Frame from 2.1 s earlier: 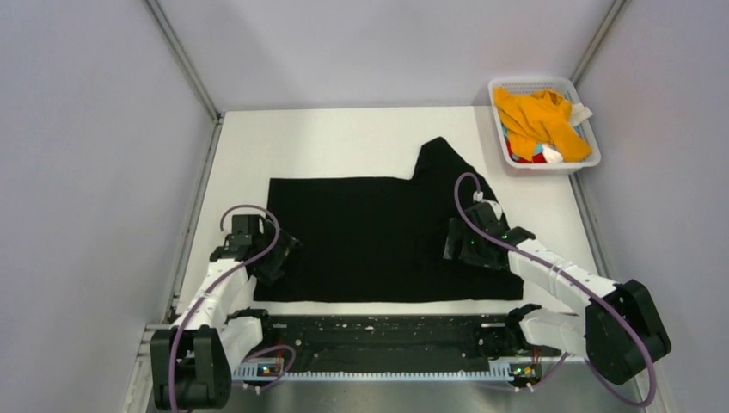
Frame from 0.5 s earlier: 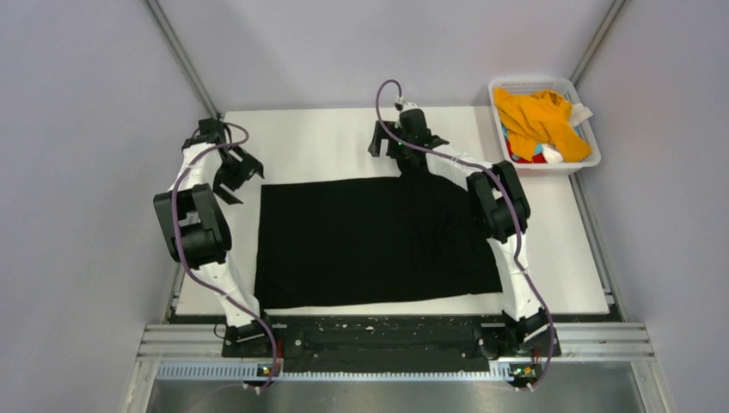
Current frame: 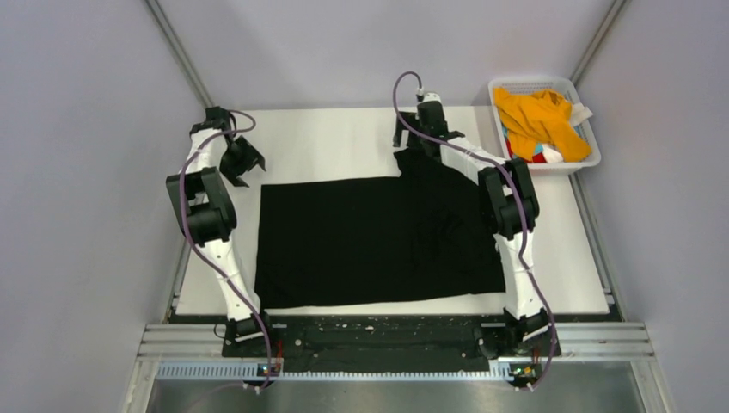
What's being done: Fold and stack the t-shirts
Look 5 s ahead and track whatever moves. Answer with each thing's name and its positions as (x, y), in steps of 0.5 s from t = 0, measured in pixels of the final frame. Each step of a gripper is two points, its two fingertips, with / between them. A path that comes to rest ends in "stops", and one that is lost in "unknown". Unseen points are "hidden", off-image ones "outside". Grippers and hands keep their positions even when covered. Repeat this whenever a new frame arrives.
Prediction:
black t-shirt: (385, 236) (386, 236) (386, 236) (386, 236) (386, 236) (386, 237) (385, 241) (384, 246) (388, 256) stops
robot's left gripper: (249, 185)/(265, 171) (263, 194)/(272, 188) (266, 193)/(266, 193) (266, 193)/(266, 193) (267, 195)/(267, 195) (267, 194)/(267, 194) (270, 208)/(270, 208) (263, 214)/(263, 214) (260, 228)/(260, 228) (260, 233)/(260, 233) (260, 237)/(260, 237)
robot's right gripper: (395, 140)/(422, 141) (413, 144)/(441, 147) (417, 140)/(445, 141) (409, 137)/(434, 136) (418, 147)/(434, 145) (424, 150)/(424, 150) (420, 172)/(421, 172) (443, 184)/(444, 183) (461, 204)/(462, 204) (464, 218)/(465, 218) (466, 242)/(468, 242)

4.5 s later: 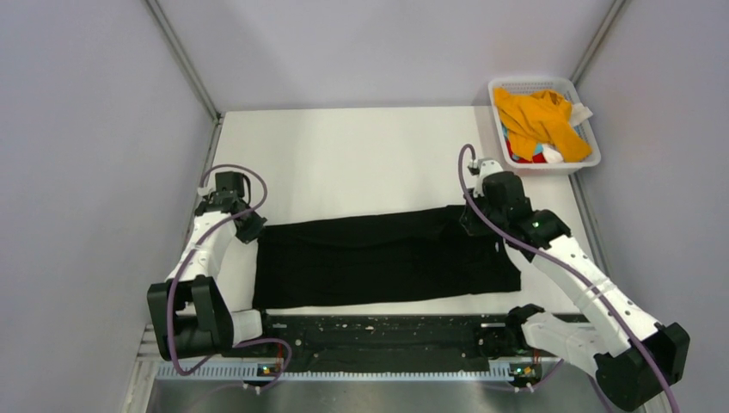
black t-shirt: (390, 258) (390, 258) (389, 255) (384, 242) (378, 230) (375, 218) (376, 205) stops
robot's left gripper: (260, 233)/(260, 233) (260, 238)/(260, 238) (234, 258)/(256, 231) (285, 251)/(308, 230) (296, 261)/(320, 242) (339, 279)/(364, 260) (384, 274)/(411, 258) (361, 258)/(392, 246) (308, 293)/(336, 284) (324, 294)/(331, 292) (331, 294)/(331, 294)
robot's right gripper: (463, 219)/(465, 219) (467, 244)/(468, 244) (450, 261)/(482, 262) (436, 253)/(467, 260) (435, 203)/(463, 213) (403, 145)/(426, 152) (367, 123)/(387, 128) (376, 93)/(402, 95) (407, 237)/(436, 231) (406, 278)/(434, 269) (403, 305)/(420, 294)

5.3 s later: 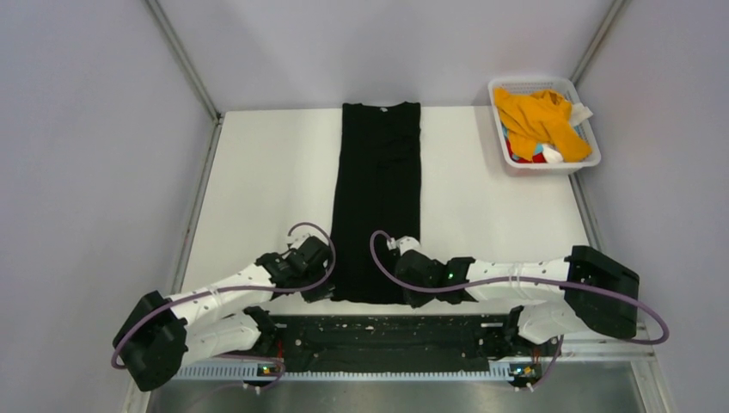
black t-shirt: (377, 205) (380, 218) (382, 194) (380, 183) (380, 178) (380, 177) (380, 177) (380, 177) (380, 177) (380, 182) (377, 201)
robot's left gripper: (332, 295)/(332, 295) (337, 302)/(337, 302) (344, 240)/(344, 240) (346, 188)/(346, 188) (347, 171)/(347, 171) (342, 172)/(350, 168) (323, 190)/(349, 178) (319, 232)/(340, 221) (335, 226)/(335, 226) (335, 227)/(335, 227) (329, 241)/(329, 241)
robot's right gripper: (406, 298)/(408, 297) (410, 309)/(410, 309) (403, 250)/(404, 250) (403, 204)/(404, 204) (410, 187)/(411, 187) (406, 182)/(414, 182) (405, 186)/(435, 187) (410, 226)/(437, 226) (411, 233)/(435, 234) (409, 233)/(417, 234) (412, 250)/(413, 250)

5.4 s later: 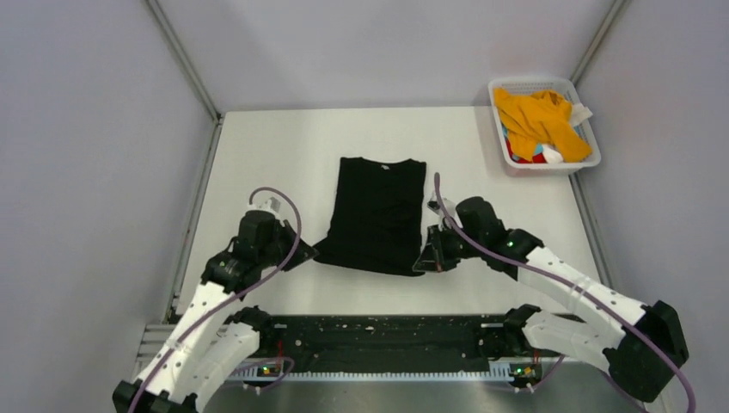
black t-shirt: (375, 218) (374, 208) (372, 201) (375, 192) (378, 189) (378, 188) (378, 188) (378, 187) (313, 175) (268, 162) (255, 159)
robot's left gripper: (316, 252)/(316, 252) (315, 208)/(315, 208) (323, 166)/(323, 166) (337, 150)/(337, 150) (328, 151)/(352, 140) (330, 176)/(353, 167) (336, 182)/(349, 178) (342, 182)/(342, 182) (278, 173)/(278, 173) (224, 149)/(224, 149) (205, 151)/(225, 135)
robot's right gripper: (414, 267)/(415, 267) (416, 225)/(417, 224) (421, 188)/(421, 188) (424, 176)/(424, 177) (416, 162)/(438, 168) (415, 154)/(437, 158) (395, 161)/(414, 169) (397, 151)/(414, 161) (414, 149)/(433, 155) (426, 162)/(451, 168) (436, 162)/(464, 166)

